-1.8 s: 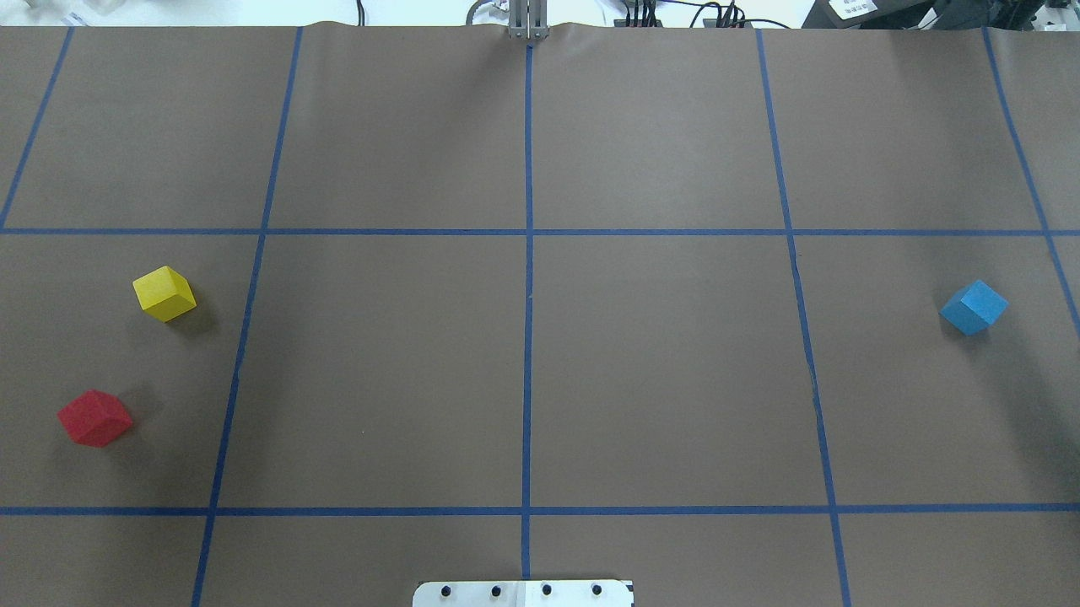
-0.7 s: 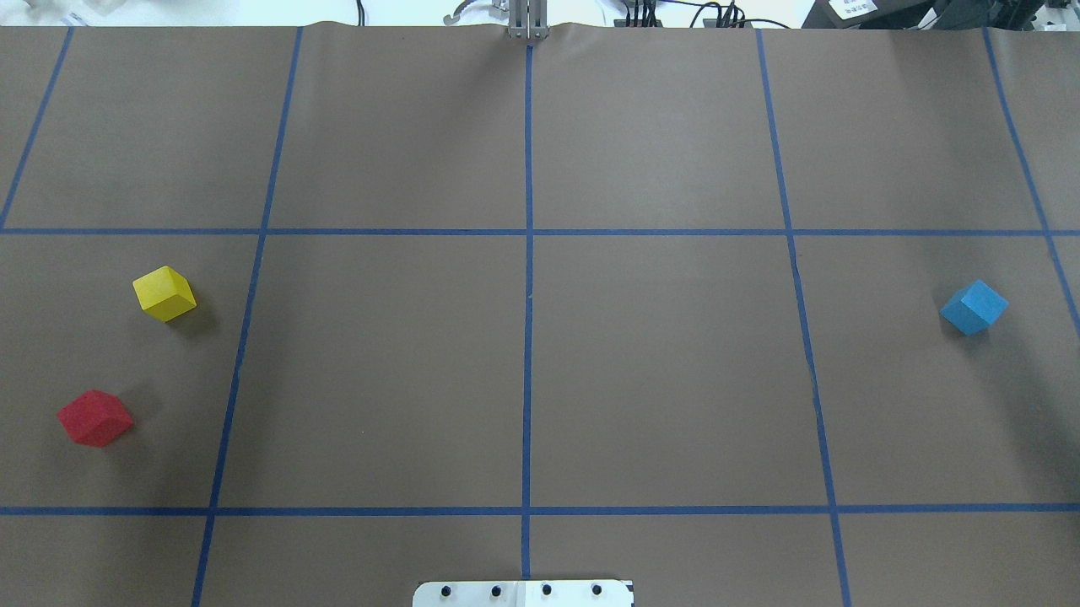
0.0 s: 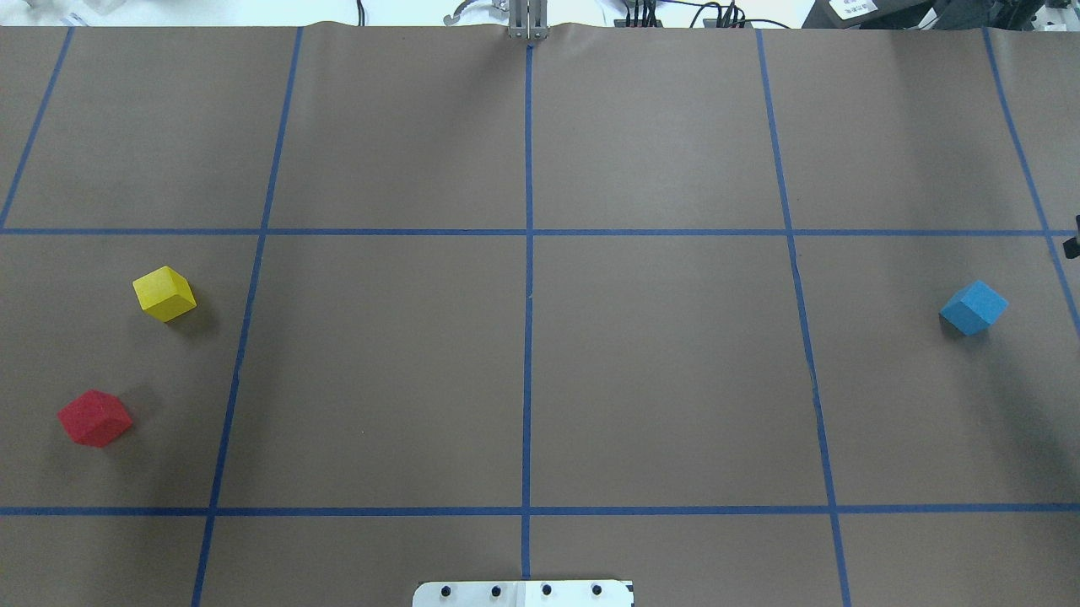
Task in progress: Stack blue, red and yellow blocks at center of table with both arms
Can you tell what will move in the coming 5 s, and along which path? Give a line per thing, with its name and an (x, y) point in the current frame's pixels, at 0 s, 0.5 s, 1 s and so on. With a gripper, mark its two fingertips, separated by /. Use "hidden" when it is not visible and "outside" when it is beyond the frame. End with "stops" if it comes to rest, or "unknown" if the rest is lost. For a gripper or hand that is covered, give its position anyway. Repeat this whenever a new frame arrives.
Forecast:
blue block: (974, 309) (974, 309) (974, 309) (974, 309) (974, 309) (974, 309) (974, 308) (975, 308) (975, 307) (950, 282) (859, 249)
robot's right gripper: (1073, 254)/outside (975, 286)/(1043, 298) (970, 291)/(1037, 309) (965, 284)/(1031, 309) (962, 281)/(1027, 309) (955, 279)/(1018, 310) (952, 284)/(1014, 315) (946, 290)/(1008, 320) (952, 298)/(1001, 322) (939, 284)/(974, 302) (845, 237)/(879, 253)

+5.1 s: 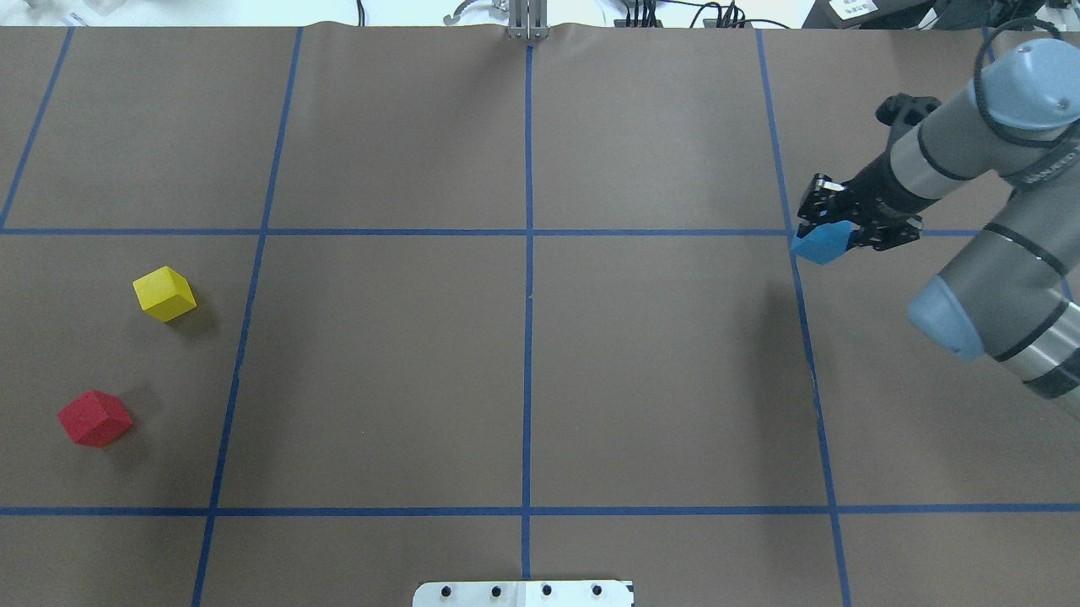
blue block: (825, 241) (685, 263) (584, 289) (537, 296) (532, 311) (531, 318) stops
robot's right gripper: (806, 236)/(841, 250) (662, 260)/(698, 270) (563, 291)/(601, 299) (518, 298)/(555, 303) (515, 315)/(551, 319) (514, 322)/(550, 325) stops

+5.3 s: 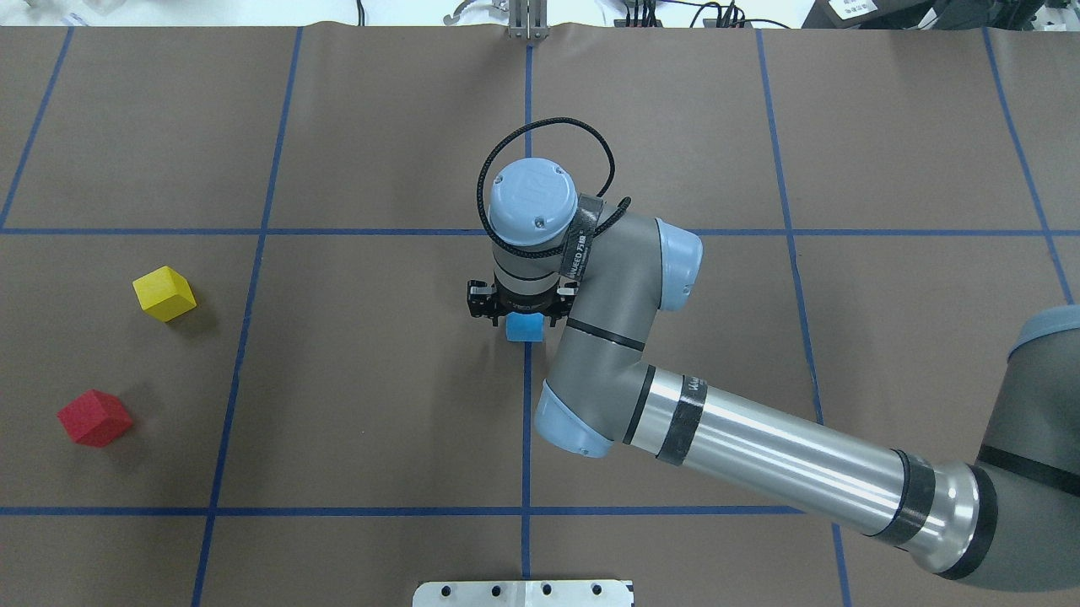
red block: (96, 418) (96, 418) (96, 418) (96, 418) (96, 418) (96, 418) (96, 418) (104, 417) (138, 405) (294, 337) (396, 298)
robot's left gripper: outside outside outside outside/(65, 305) (16, 391)/(83, 369) (41, 430)/(106, 398) (60, 435)/(124, 404) (77, 442)/(127, 418) (124, 427)/(161, 411) (278, 355)/(317, 352) (409, 299)/(449, 304)
robot's right gripper: (500, 324)/(549, 324) (495, 313)/(557, 314) (571, 293)/(637, 298) (676, 288)/(741, 292) (701, 290)/(767, 292) (706, 289)/(772, 291) (714, 291)/(779, 294) (718, 293)/(783, 295) (720, 294)/(785, 296) (736, 293)/(801, 295) (804, 277)/(869, 274)

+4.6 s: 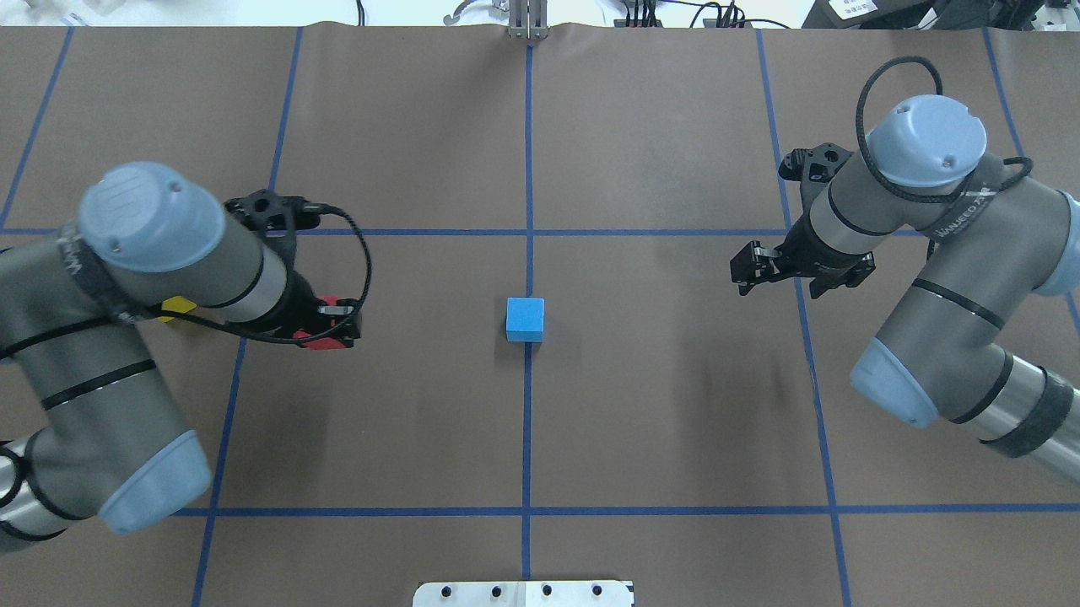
red block: (322, 325) (413, 292) (494, 265) (505, 280) (517, 296) (524, 305) stops
robot's left gripper: (306, 342)/(345, 341) (427, 291)/(467, 296) (476, 274)/(514, 282) (488, 305)/(525, 314) (497, 315)/(534, 323) (508, 317)/(545, 322) stops
robot's right gripper: (744, 291)/(809, 293) (817, 274)/(882, 271) (858, 268)/(925, 263) (886, 267)/(953, 260) stops

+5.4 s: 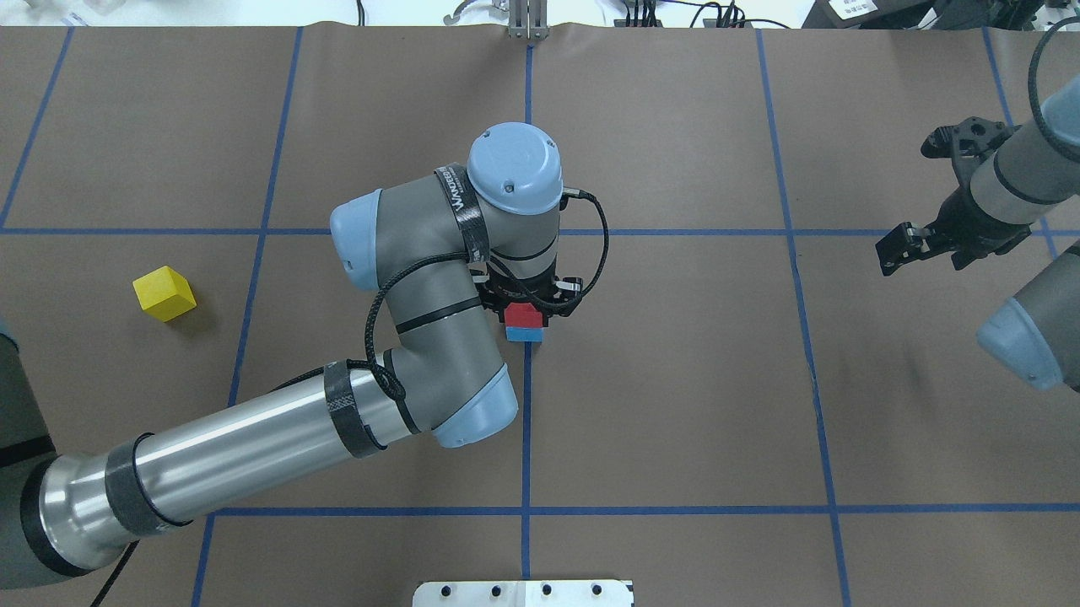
robot's left gripper: (506, 318)/(543, 321) (505, 319)/(543, 321) (505, 320)/(542, 322) (506, 320)/(543, 322) (506, 321)/(543, 323) (508, 322)/(545, 324) (503, 322)/(548, 325) (493, 317)/(559, 321) (421, 294)/(491, 301) (243, 280)/(315, 282) (124, 289)/(195, 281)

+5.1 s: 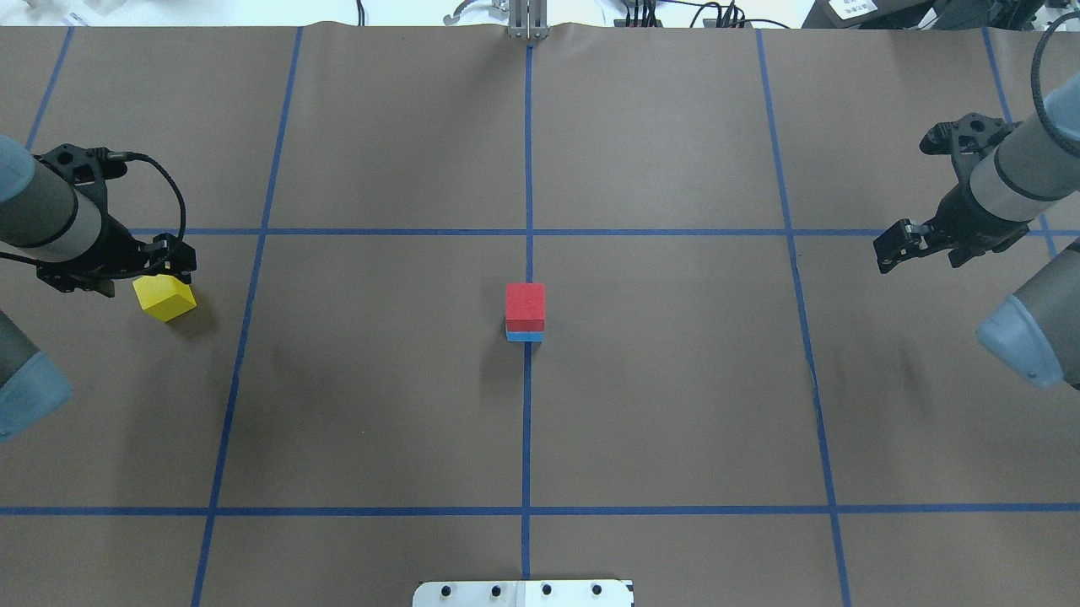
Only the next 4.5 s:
yellow block: (164, 293) (164, 293) (166, 293) (189, 289) (211, 285) (284, 266) (418, 246) (500, 261) (527, 269) (525, 275)
robot's left gripper: (117, 290)/(188, 279) (129, 291)/(193, 273) (130, 296)/(193, 277) (137, 299)/(190, 281) (168, 315)/(203, 301) (275, 265)/(309, 253) (404, 245)/(444, 240) (496, 263)/(538, 260) (507, 273)/(547, 272) (506, 282)/(546, 281)

